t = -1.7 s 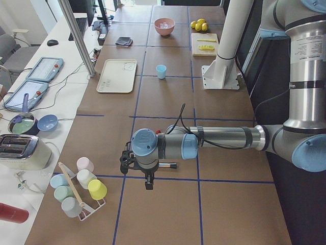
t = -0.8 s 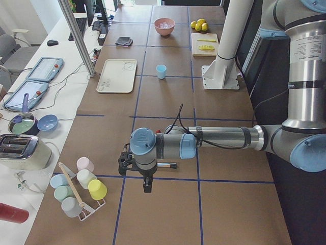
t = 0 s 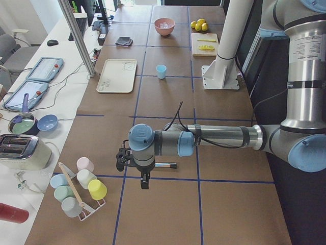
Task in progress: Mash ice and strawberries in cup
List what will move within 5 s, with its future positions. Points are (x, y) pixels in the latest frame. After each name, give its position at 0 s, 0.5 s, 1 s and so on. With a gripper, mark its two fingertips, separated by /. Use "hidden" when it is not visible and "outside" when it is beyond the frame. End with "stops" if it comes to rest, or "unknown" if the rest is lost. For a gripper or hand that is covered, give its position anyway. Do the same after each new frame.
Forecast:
robot's left gripper: (147, 185)/(149, 166) (140, 180)/(143, 161) (139, 179)/(142, 160) (139, 179)/(142, 161) (139, 180)/(142, 161) (138, 179)/(142, 160) stops
robot's right gripper: (161, 1)/outside (160, 3)/outside (159, 8)/(159, 4) (159, 14)/(159, 11) (161, 19)/(161, 15) (164, 22)/(165, 19) (166, 24)/(167, 21) (166, 27)/(166, 24) stops

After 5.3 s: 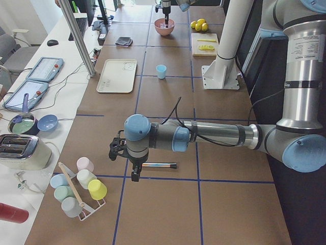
clear ice cube: (167, 27) (166, 25) (166, 23) (164, 25) (160, 30) (161, 43) (163, 56) (164, 68) hidden hidden hidden
robot's right gripper: (167, 28)/(167, 26) (166, 28)/(166, 26) (166, 24)/(166, 23) (163, 22)/(162, 21) (159, 29)/(158, 28) (162, 44)/(162, 43) (165, 62)/(164, 60) (164, 68)/(164, 66) (163, 68)/(163, 67) (162, 69)/(162, 65) (162, 69)/(162, 63)

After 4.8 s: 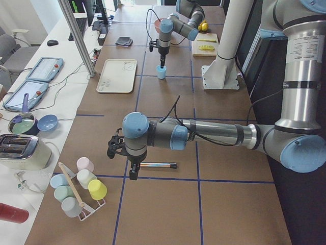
robot's left gripper: (135, 176)/(139, 157) (134, 175)/(138, 157) (133, 174)/(137, 156) (133, 174)/(137, 155) (132, 170)/(137, 152) (132, 168)/(136, 149) stops
robot's right gripper: (162, 69)/(162, 64) (160, 67)/(160, 60) (157, 51)/(158, 43) (158, 34)/(157, 26) (160, 23)/(159, 16) (160, 19)/(159, 13) (160, 21)/(159, 15) (161, 22)/(160, 16) (163, 25)/(162, 20) (165, 25)/(164, 21) (166, 26)/(165, 22)

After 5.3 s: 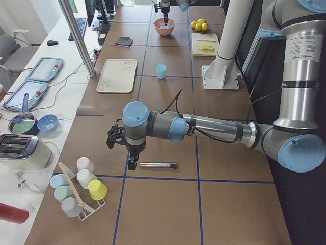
clear ice cube: (166, 26) (166, 26) (166, 26) (166, 26) (167, 24) (167, 23) (163, 27) (160, 30) (161, 46) (161, 62) (161, 67)
robot's right gripper: (166, 26)/(165, 22) (166, 26)/(165, 23) (166, 26)/(165, 23) (166, 26)/(165, 23) (166, 25)/(165, 24) (168, 21)/(167, 20) (164, 19)/(163, 17) (160, 30)/(160, 28) (162, 52)/(162, 50) (162, 66)/(162, 64) (162, 67)/(162, 65)

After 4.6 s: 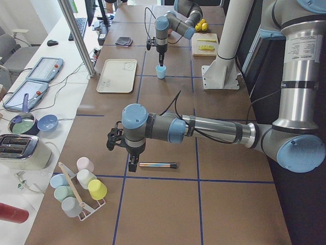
robot's left gripper: (134, 169)/(138, 151) (134, 168)/(138, 151) (134, 168)/(138, 150) (134, 168)/(138, 150) (133, 167)/(137, 149) (133, 166)/(137, 149) (132, 165)/(137, 147) (132, 164)/(137, 146) (132, 163)/(137, 146) stops
robot's right gripper: (162, 67)/(162, 65) (162, 67)/(163, 65) (162, 68)/(163, 63) (162, 67)/(163, 60) (160, 49)/(161, 42) (160, 31)/(159, 25) (160, 26)/(160, 20) (160, 18)/(158, 13) (159, 19)/(158, 14) (159, 22)/(157, 18) (160, 24)/(159, 20)

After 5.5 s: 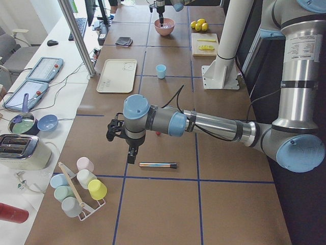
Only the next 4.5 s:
clear ice cube: (162, 27) (162, 27) (162, 27) (162, 27) (162, 27) (162, 26) (162, 25) (162, 24) (160, 30) (158, 34)
robot's right gripper: (162, 27)/(161, 23) (163, 27)/(162, 23) (163, 27)/(162, 24) (162, 27)/(161, 24) (162, 27)/(161, 24) (162, 26)/(161, 25) (162, 24)/(161, 23) (162, 19)/(162, 17) (157, 26)/(157, 24) (160, 41)/(160, 40)

